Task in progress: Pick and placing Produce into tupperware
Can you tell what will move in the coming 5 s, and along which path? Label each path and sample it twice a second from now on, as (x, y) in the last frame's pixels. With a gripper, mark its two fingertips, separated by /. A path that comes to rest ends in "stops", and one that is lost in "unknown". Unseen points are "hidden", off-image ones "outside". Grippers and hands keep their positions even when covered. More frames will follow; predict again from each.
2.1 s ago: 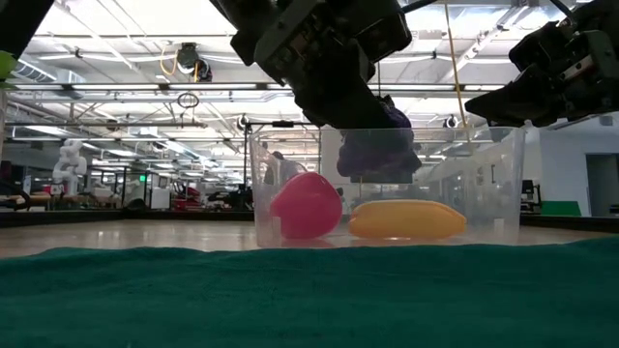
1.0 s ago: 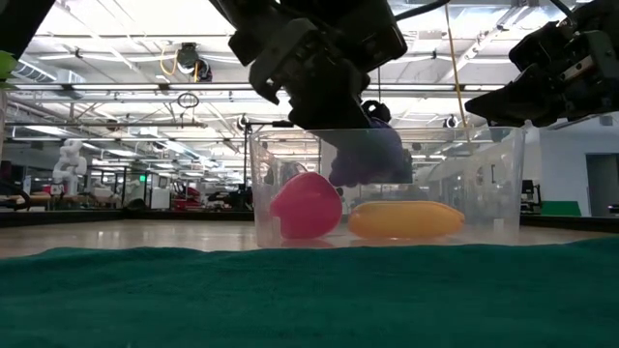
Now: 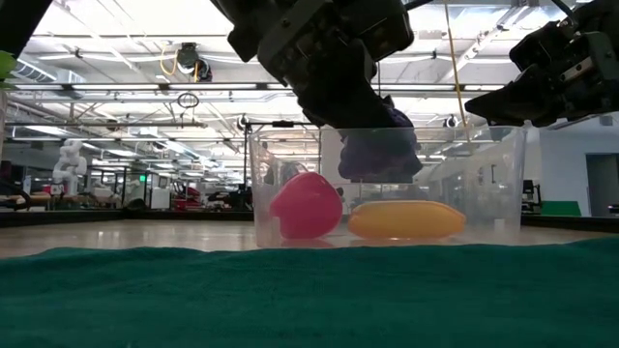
purple toy grapes: (380, 149) (376, 151) (377, 174) (377, 186) (376, 187) (375, 188) (371, 204) (365, 210) stops
yellow toy banana: (406, 220) (406, 220) (411, 219) (418, 217) (425, 214) (433, 212) (439, 217) (443, 221) stops
robot's left gripper: (418, 167)/(408, 153) (414, 172)/(406, 162) (410, 191)/(406, 185) (414, 212)/(408, 209) (415, 213)/(403, 214) (415, 214)/(403, 212) (417, 214)/(401, 209) (421, 186)/(406, 178) (416, 162)/(402, 157) (413, 138)/(404, 133) (405, 143)/(404, 143)

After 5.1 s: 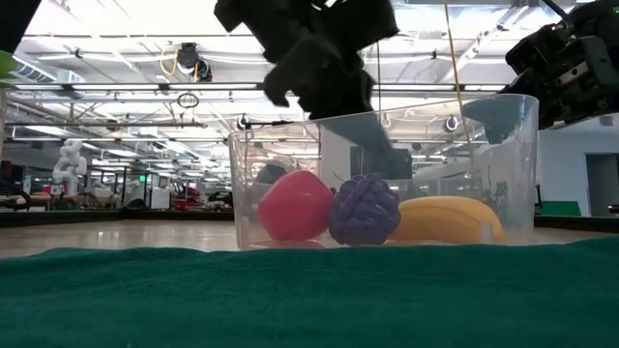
robot's left gripper: (397, 151)/(396, 152) (348, 47)/(348, 47) outside outside outside outside outside (159, 9)/(159, 9) (161, 41)/(161, 41) (144, 40)/(144, 40) (140, 45)/(140, 45)
robot's right gripper: (466, 135)/(466, 135) (465, 130)/(465, 130) (463, 120)/(463, 120) (463, 109)/(463, 109) (463, 109)/(463, 109) (463, 96)/(463, 96) (466, 83)/(466, 83) (460, 89)/(460, 89) (456, 96)/(456, 96) (454, 98)/(454, 98) (466, 68)/(466, 68)

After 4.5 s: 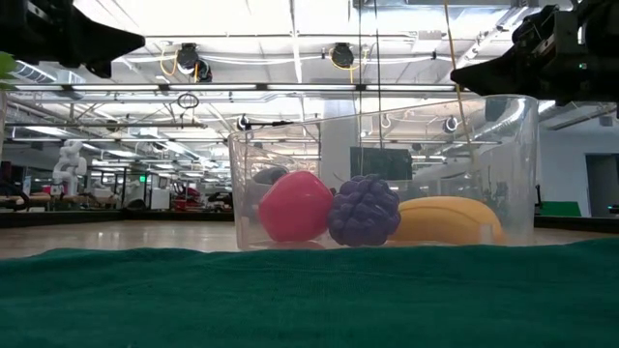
robot's left gripper: (144, 40)/(144, 40) (140, 45)/(140, 45) (138, 54)/(138, 54) (129, 59)/(129, 59) (137, 66)/(137, 66) (140, 73)/(140, 73) (144, 81)/(144, 81) (140, 78)/(140, 78) (136, 94)/(136, 94) (141, 80)/(141, 80) (142, 77)/(141, 77)
robot's right gripper: (454, 98)/(454, 98) (466, 68)/(466, 68) (480, 60)/(480, 60) (495, 54)/(495, 54) (484, 61)/(484, 61) (469, 82)/(469, 82) (463, 99)/(463, 99) (465, 101)/(465, 101) stops

